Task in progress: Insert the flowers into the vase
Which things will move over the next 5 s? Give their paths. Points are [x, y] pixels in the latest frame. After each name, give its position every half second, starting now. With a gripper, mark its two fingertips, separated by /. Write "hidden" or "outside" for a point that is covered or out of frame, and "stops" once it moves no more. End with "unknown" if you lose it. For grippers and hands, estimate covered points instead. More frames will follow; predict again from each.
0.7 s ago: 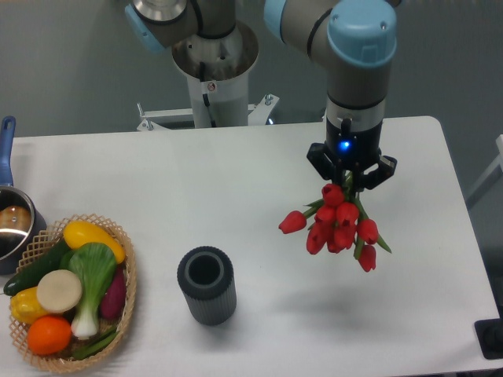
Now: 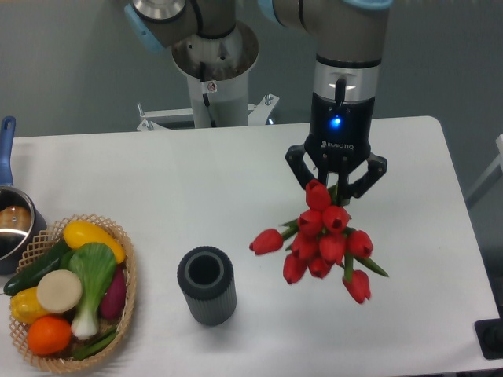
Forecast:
red tulip bouquet: [323, 238] [287, 252] [251, 260] [223, 258] [209, 262] [197, 273] [188, 270] [194, 275] [206, 266] [213, 259] [213, 259]
gripper: [328, 214]/[328, 214] [303, 242]/[303, 242] [256, 250]/[256, 250] [232, 249]/[231, 248] [221, 254]/[220, 252] [213, 274]/[208, 270] [201, 265]/[192, 255] [224, 279]/[192, 246] [251, 268]/[212, 233] [284, 255]/[241, 223] [345, 232]/[296, 206]

